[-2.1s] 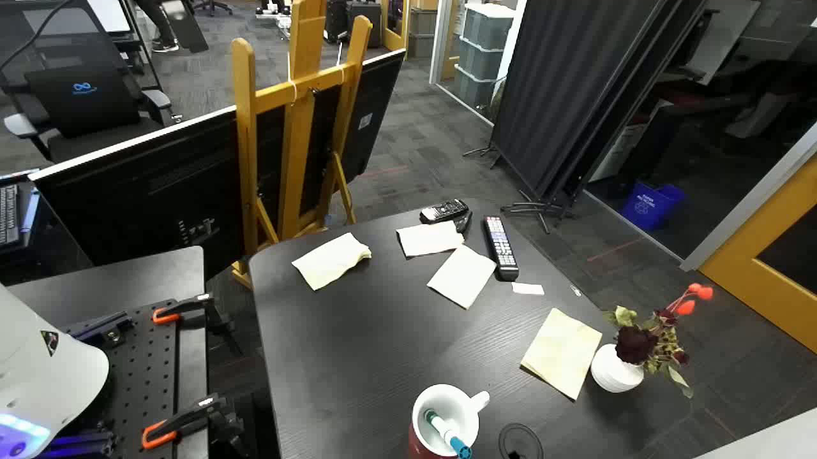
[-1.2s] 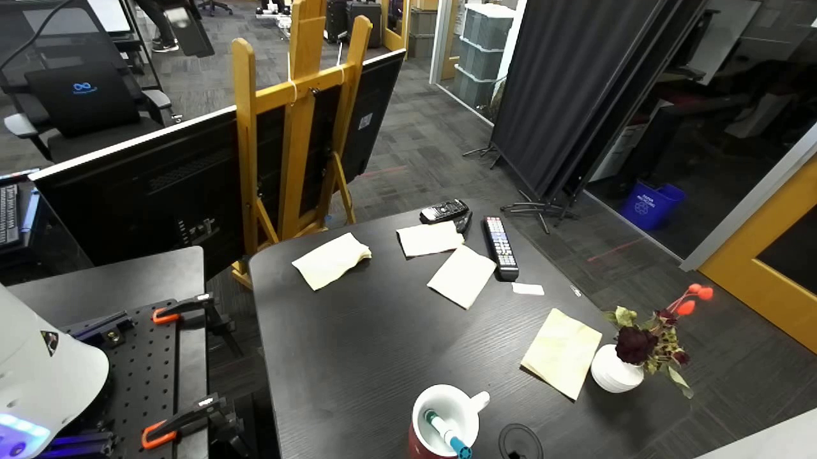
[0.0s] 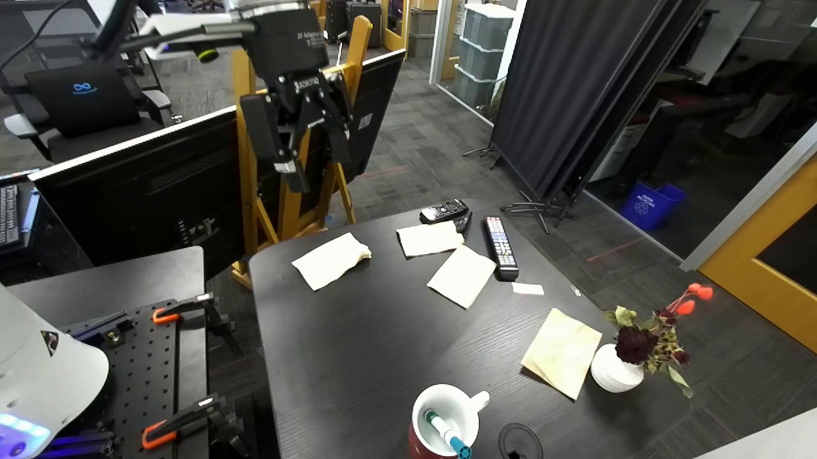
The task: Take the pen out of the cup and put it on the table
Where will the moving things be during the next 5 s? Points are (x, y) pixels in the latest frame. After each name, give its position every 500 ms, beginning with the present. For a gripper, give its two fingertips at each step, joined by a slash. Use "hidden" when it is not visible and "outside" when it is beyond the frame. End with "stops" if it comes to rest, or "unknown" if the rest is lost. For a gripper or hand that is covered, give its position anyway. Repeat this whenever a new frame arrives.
gripper: (307, 189)/(345, 161) (327, 253)/(381, 224) (356, 302)/(418, 274) (370, 322)/(433, 294) (372, 323)/(436, 296) (379, 345)/(446, 324) (388, 382)/(453, 364) (410, 393)/(467, 369) (427, 408)/(462, 391) (430, 432)/(459, 417) (433, 444)/(462, 429)

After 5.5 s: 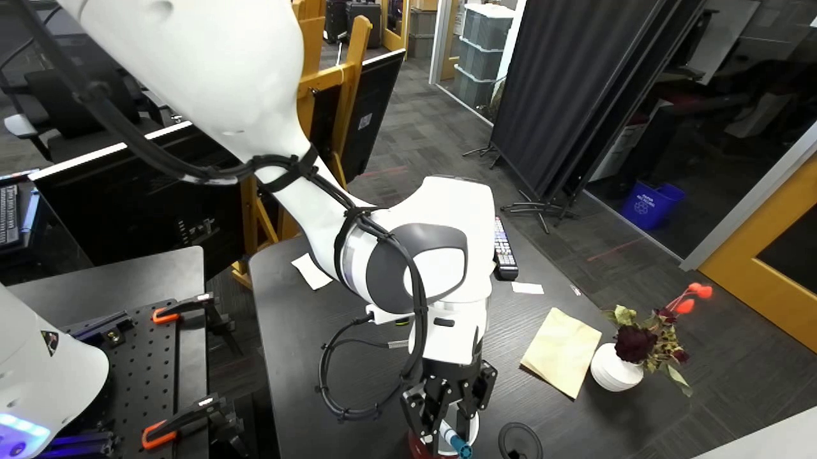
green and white marker pen: (447, 433) (447, 429) (448, 425) (454, 421) (449, 401) (434, 370) (410, 315) (386, 288) (383, 296) (388, 313) (393, 327)
gripper: (435, 450)/(463, 435) (448, 444)/(464, 436) (454, 434)/(464, 429) (465, 429)/(475, 423) (462, 423)/(473, 415) (444, 384)/(455, 375) (423, 319)/(431, 310) (400, 285)/(404, 278) (397, 294)/(400, 287) (408, 316)/(409, 309) (415, 324)/(417, 315)

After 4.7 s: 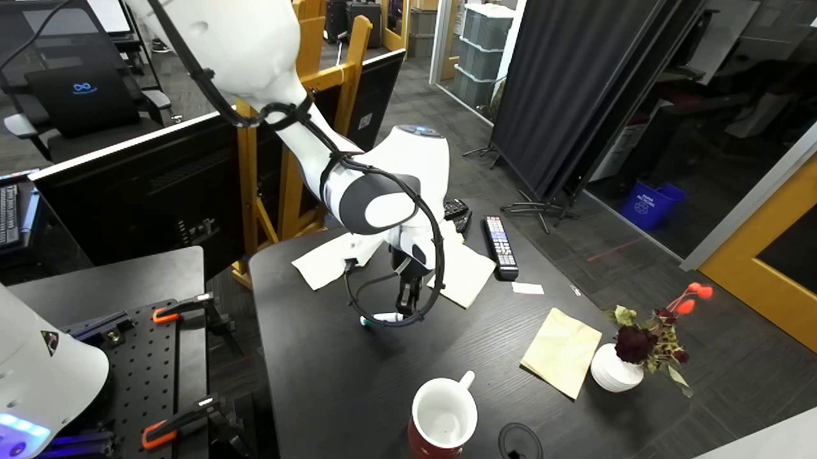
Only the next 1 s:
gripper: (410, 320)/(412, 313) (416, 327)/(420, 312) (420, 331)/(427, 299)

